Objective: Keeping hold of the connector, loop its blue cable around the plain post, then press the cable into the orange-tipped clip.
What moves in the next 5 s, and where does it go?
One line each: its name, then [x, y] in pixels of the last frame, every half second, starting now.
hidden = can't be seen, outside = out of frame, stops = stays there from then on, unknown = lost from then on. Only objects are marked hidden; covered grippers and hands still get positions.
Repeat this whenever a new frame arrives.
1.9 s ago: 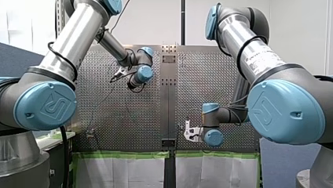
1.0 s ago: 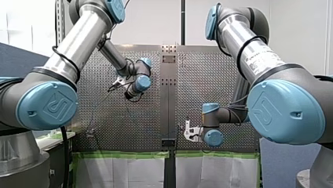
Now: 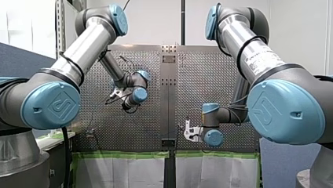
robot's left gripper: [126, 107] [130, 117] [135, 128] [142, 132] [148, 135] [152, 138] [156, 141] [159, 135] stops

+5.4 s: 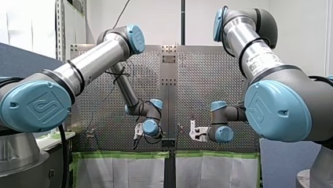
robot's left gripper: [159, 134] [160, 135] [161, 137] [164, 137] [167, 134] [170, 133] [171, 134] [174, 134] [173, 134] [172, 132] [171, 132]
robot's right gripper: [200, 134] [203, 134] [203, 134] [207, 134] [214, 132] [214, 131] [216, 131] [216, 131] [216, 139] stops

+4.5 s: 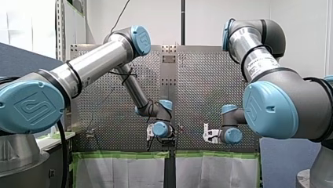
robot's left gripper: [172, 132] [171, 132] [170, 130] [170, 129] [170, 130] [170, 131] [172, 135] [177, 133] [179, 131] [179, 130] [177, 133]

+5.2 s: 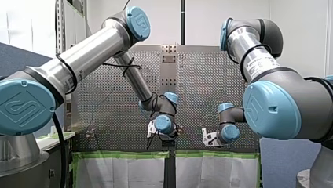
robot's right gripper: [218, 142] [214, 139] [208, 129] [205, 129] [203, 124] [202, 124] [202, 124] [202, 123] [203, 122] [206, 126] [207, 127]

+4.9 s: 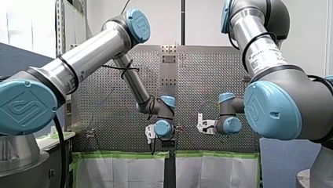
robot's left gripper: [171, 129] [169, 129] [168, 131] [168, 130] [169, 129] [169, 133] [168, 132] [166, 133] [168, 128] [176, 111] [170, 107]
robot's right gripper: [207, 129] [209, 128] [211, 128] [213, 128] [215, 132] [214, 133] [214, 133] [213, 133] [211, 133] [210, 137] [208, 137]

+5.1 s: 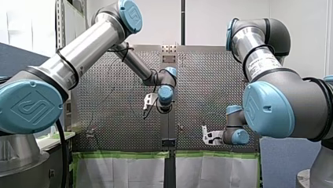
robot's left gripper: [166, 108] [157, 113] [158, 123] [156, 127] [161, 129] [160, 134] [161, 131] [163, 136] [163, 135] [164, 140] [161, 151]

